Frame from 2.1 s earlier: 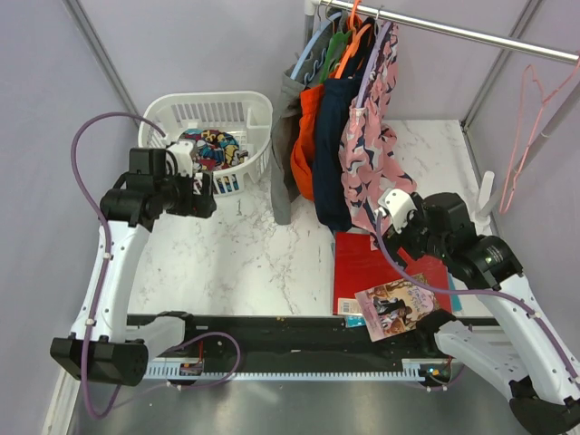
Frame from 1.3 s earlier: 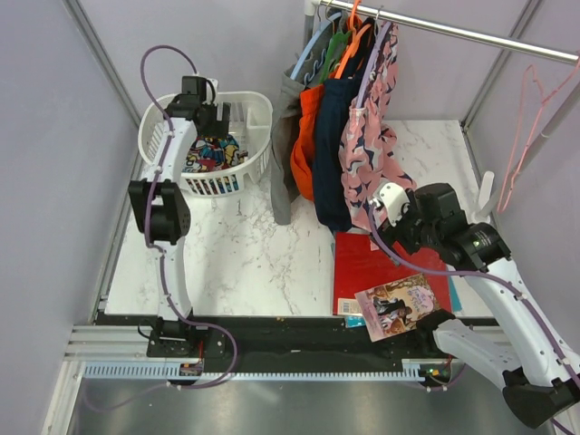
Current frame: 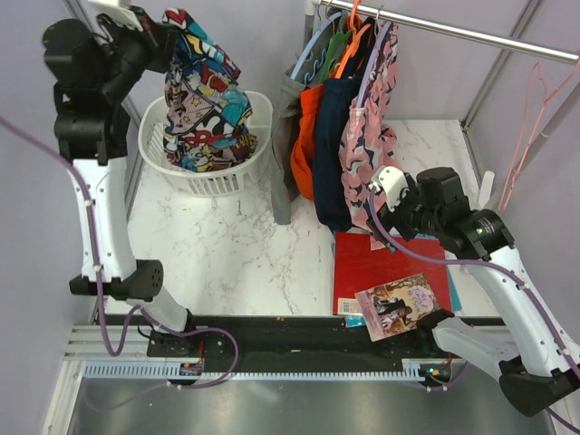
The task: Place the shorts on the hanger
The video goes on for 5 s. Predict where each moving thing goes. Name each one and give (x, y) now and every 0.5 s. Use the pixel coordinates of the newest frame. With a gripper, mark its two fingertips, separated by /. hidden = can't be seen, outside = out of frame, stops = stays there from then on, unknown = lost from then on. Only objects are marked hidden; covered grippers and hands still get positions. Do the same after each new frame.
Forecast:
colorful comic-print shorts: (206, 101) (224, 130) (255, 217) (291, 261) (292, 262) (292, 262) (294, 266) (303, 277) (310, 286) (310, 287) (306, 272)
robot's left gripper: (180, 26)/(180, 26) outside (283, 125)/(283, 125) (293, 225)/(302, 248) (228, 199)/(243, 206) (190, 199)/(213, 207) (192, 207)/(211, 216) (212, 214)/(225, 229) (267, 214)/(274, 231) (298, 225)/(304, 243) (279, 225)/(279, 225)
robot's right gripper: (375, 234)/(396, 206) (372, 233)/(392, 205) (369, 227)/(391, 201) (369, 220)/(392, 197) (340, 232)/(354, 205) (266, 210)/(278, 184) (280, 206)/(280, 206) (313, 231)/(313, 231) (347, 276)/(347, 276) (350, 280)/(350, 280) (350, 265)/(350, 265)

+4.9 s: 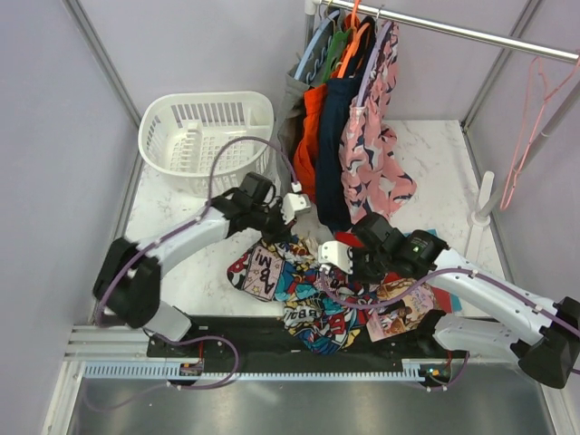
colorful comic-print shorts: (310, 289) (296, 224) (302, 257) (304, 266) stops
robot's left gripper: (292, 239)/(292, 239) (231, 168)/(231, 168) (249, 265)/(251, 283) (265, 264)/(267, 285) (286, 258)/(288, 273) (279, 267)/(279, 267) (275, 260)/(276, 268) (298, 258)/(299, 268) (297, 267)/(296, 272) (287, 274)/(287, 274) (252, 227)/(252, 227)
robot's right gripper: (353, 276)/(353, 276) (323, 151)/(323, 151) (336, 256)/(336, 256) (338, 277)/(337, 275) (345, 284)/(344, 282) (351, 290)/(347, 282) (348, 286)/(342, 270) (353, 287)/(349, 273) (347, 282)/(345, 275) (350, 278)/(350, 278) (349, 251)/(349, 251)

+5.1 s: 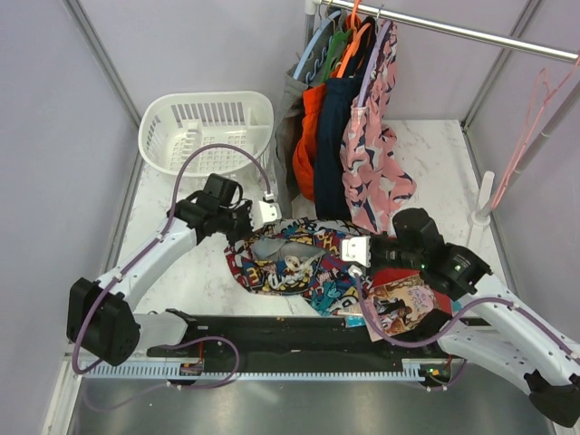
pink wire hanger: (530, 127) (530, 127) (530, 127) (530, 127) (531, 126) (537, 119) (538, 104) (468, 135) (370, 191) (341, 160) (283, 209)
robot's left gripper: (254, 234)/(254, 234) (250, 236)/(254, 255) (248, 197)/(262, 227) (246, 184)/(263, 214) (255, 185)/(269, 217) (255, 180)/(269, 214) (256, 180)/(270, 214) (256, 187)/(269, 220) (245, 206)/(260, 237) (211, 188)/(235, 208) (200, 175)/(222, 208)
robot's right gripper: (346, 248)/(346, 248) (349, 256)/(350, 243) (366, 242)/(376, 203) (469, 161)/(519, 154) (513, 156)/(555, 180) (497, 174)/(500, 176) (501, 152)/(501, 152) (451, 197)/(451, 197) (419, 248)/(419, 248) (390, 212)/(390, 212) (346, 235)/(346, 235)

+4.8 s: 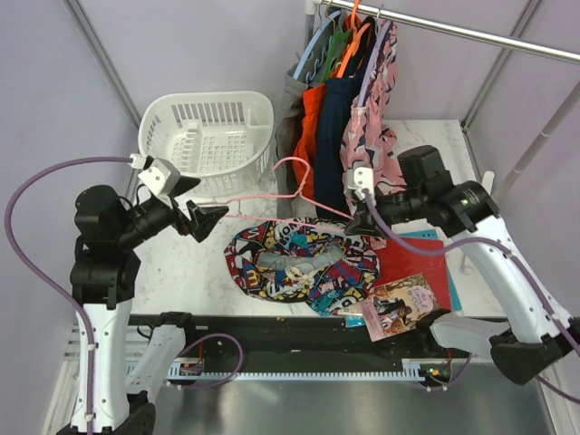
pink wire hanger: (282, 203) (286, 222) (293, 231) (307, 231) (323, 243) (336, 245) (335, 244) (328, 241) (309, 238) (306, 236) (303, 227)
robot's left gripper: (202, 179)/(228, 205) (228, 216)/(235, 249) (250, 250)/(250, 250) (260, 251)/(260, 251) (245, 233)/(251, 251) (256, 249)/(260, 267) (259, 255)/(259, 255) (263, 239)/(263, 239) (235, 218)/(243, 239) (247, 233)/(249, 260) (258, 247)/(258, 247)
robot's right gripper: (346, 229)/(346, 229) (345, 238)/(345, 238) (340, 252)/(339, 228) (302, 238)/(300, 217) (320, 238)/(320, 238) (335, 240)/(335, 240) (331, 243)/(331, 243) (314, 240)/(314, 240) (300, 237)/(300, 237) (298, 236)/(298, 236) (296, 239)/(296, 220)

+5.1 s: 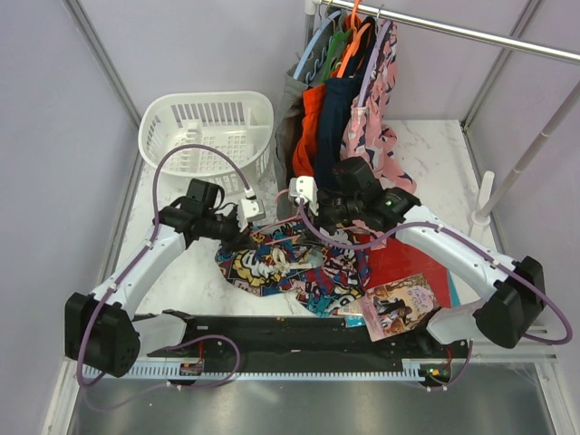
colorful comic-print shorts: (298, 263) (298, 263) (297, 263) (297, 262) (297, 260) (296, 260) (296, 260) (299, 260) (299, 262) (302, 261) (308, 256)
pink wire hanger: (303, 226) (297, 221) (292, 217) (289, 222) (280, 226) (284, 236) (284, 236) (296, 236) (296, 231) (299, 233) (305, 222)
robot's left gripper: (257, 245)/(257, 246) (254, 246)/(255, 247) (253, 249)/(254, 249) (249, 254)/(249, 255) (237, 248)/(237, 249) (231, 258)/(231, 258) (230, 256)/(230, 256) (240, 254)/(240, 254) (248, 248)/(248, 249) (253, 250)/(253, 251) (252, 237)/(253, 242)
robot's right gripper: (298, 240)/(299, 214) (318, 254)/(319, 239) (324, 274)/(323, 252) (344, 254)/(344, 254) (365, 246)/(365, 246) (369, 243)/(369, 243) (372, 245)/(372, 245) (372, 239)/(372, 239) (371, 254)/(371, 225) (319, 244)/(318, 223) (312, 222)/(312, 222)

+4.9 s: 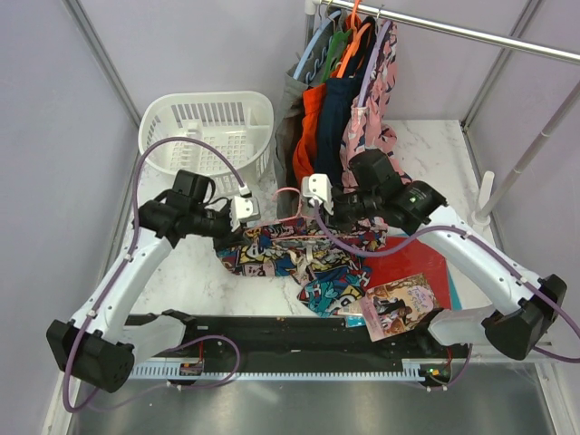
colorful comic-print shorts: (306, 257) (323, 248) (354, 260) (387, 263) (403, 247) (416, 209) (436, 160) (421, 145) (417, 145) stops
pink wire hanger: (302, 225) (325, 202) (371, 209) (423, 214) (452, 174) (477, 109) (491, 70) (460, 68) (443, 73) (441, 75) (436, 77)
robot's left gripper: (252, 240)/(253, 243) (245, 177)/(256, 211) (260, 165)/(269, 202) (300, 187)/(301, 223) (305, 199)/(306, 233) (301, 205)/(303, 240) (299, 214)/(300, 248) (294, 221)/(295, 255) (293, 226)/(294, 259) stops
robot's right gripper: (312, 224)/(312, 224) (331, 192)/(331, 192) (394, 227)/(394, 227) (445, 226)/(445, 226) (471, 191)/(471, 191) (494, 130)/(494, 130) (494, 97)/(494, 97) (456, 89)/(456, 89) (440, 93)/(440, 93) (432, 92)/(432, 92) (430, 96)/(430, 96)

